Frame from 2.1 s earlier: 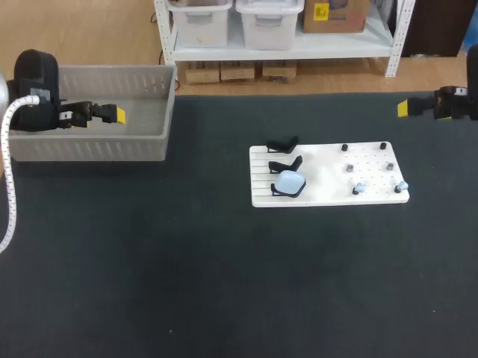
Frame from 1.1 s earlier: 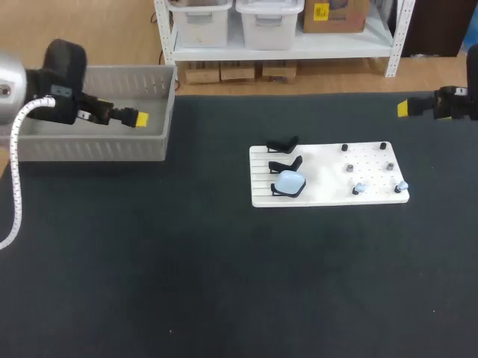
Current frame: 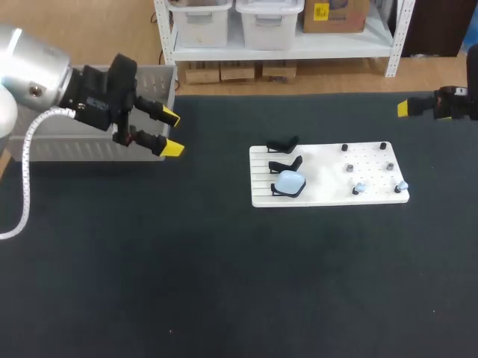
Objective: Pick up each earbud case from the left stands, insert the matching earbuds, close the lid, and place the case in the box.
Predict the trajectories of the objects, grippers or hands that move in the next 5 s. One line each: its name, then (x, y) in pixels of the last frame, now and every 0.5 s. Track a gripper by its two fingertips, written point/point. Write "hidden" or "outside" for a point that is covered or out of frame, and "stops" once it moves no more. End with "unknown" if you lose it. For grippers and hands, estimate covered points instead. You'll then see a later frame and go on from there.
robot's left gripper: (177, 122)/(180, 149) (195, 134)/(192, 168) (221, 148)/(217, 180) (247, 155)/(242, 186) (265, 164)/(260, 195) (273, 170)/(270, 199) (278, 175)/(278, 190) (283, 176)/(282, 191) (285, 176)/(284, 191) (286, 178)/(285, 192) (288, 180)/(288, 191)

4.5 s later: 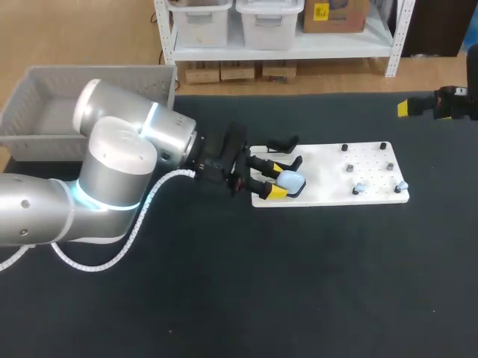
light blue earbud case: (290, 183) (288, 177) (286, 171) (284, 165) (285, 162) stops
robot's left gripper: (286, 178)/(285, 192) (288, 180)/(288, 191) (289, 176)/(289, 184) (284, 164)/(283, 173) (286, 159)/(285, 169) stops
robot's right gripper: (400, 112)/(434, 114) (400, 112)/(434, 114) (400, 112)/(434, 114) (400, 112)/(434, 115) (400, 112)/(434, 114) (400, 112)/(434, 114) (393, 116)/(426, 114) (356, 146)/(386, 133) (316, 168)/(345, 151) (295, 176)/(323, 158) (287, 173)/(316, 157)

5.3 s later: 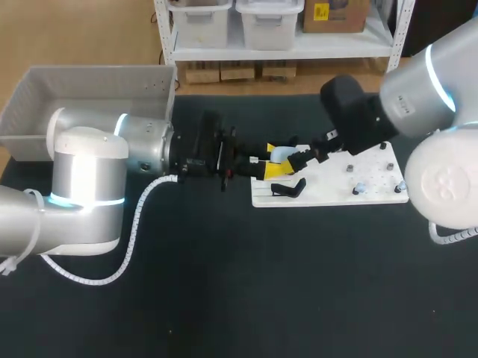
robot's right gripper: (286, 169)/(315, 154) (287, 166)/(316, 152) (288, 164)/(317, 151) (288, 151)/(318, 137) (327, 149)/(355, 124) (371, 155)/(405, 133) (392, 175)/(428, 152) (397, 186)/(422, 168) (395, 187)/(411, 176) (398, 193)/(414, 182) (397, 191)/(412, 181)

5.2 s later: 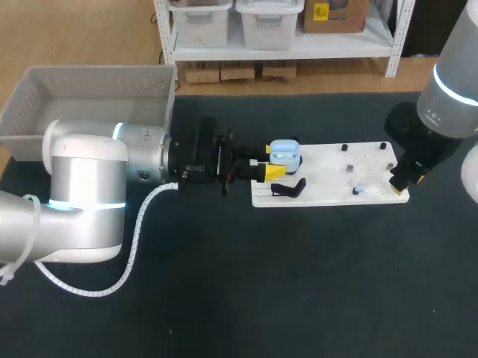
light blue earbud: hidden hidden hidden hidden hidden (370, 172) (359, 169) (343, 164) (327, 163) (311, 163) (303, 159)
robot's right gripper: (398, 191)/(412, 181) (397, 192)/(410, 183) (397, 191)/(409, 183) (400, 190)/(406, 186) (398, 186)/(404, 182) (381, 180)/(388, 176) (345, 171)/(354, 167) (329, 168)/(338, 166) (301, 162)/(311, 162) stops

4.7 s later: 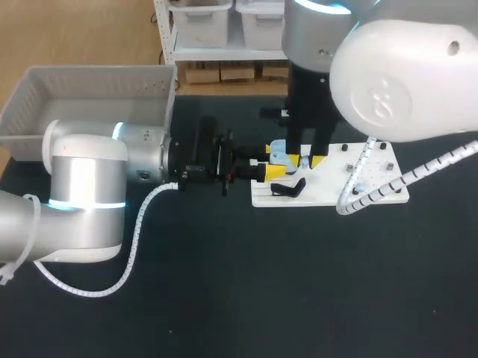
light blue earbud: (305, 163) (302, 157) (295, 149) (288, 145) (285, 146) (281, 149) (280, 150) (279, 153) stops
robot's right gripper: (300, 165)/(311, 165) (299, 161)/(309, 163) (292, 152)/(302, 155) (288, 144)/(297, 147) (285, 144)/(294, 147) (285, 148)/(293, 152) (285, 149)/(293, 152) (286, 150)/(294, 153) (288, 150)/(296, 154) (281, 146)/(303, 155) (321, 152)/(345, 159)

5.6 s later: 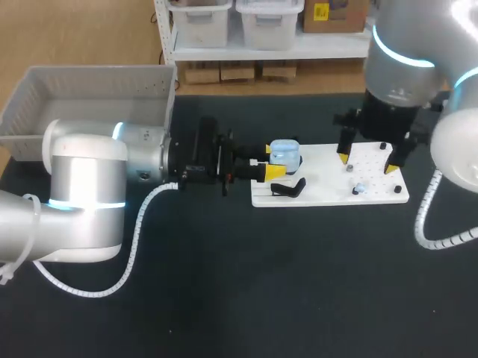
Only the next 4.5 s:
light blue earbud: (360, 188) (360, 188) (360, 188) (360, 188) (360, 188) (360, 188) (360, 188) (362, 178) (352, 161) (312, 152)
robot's right gripper: (349, 162)/(386, 170) (358, 175)/(385, 180) (357, 185)/(381, 188) (354, 187)/(374, 191) (354, 188)/(369, 191) (354, 188)/(367, 191) (357, 188)/(365, 190) (359, 179)/(368, 181) (349, 157)/(359, 156) (301, 151)/(311, 149)

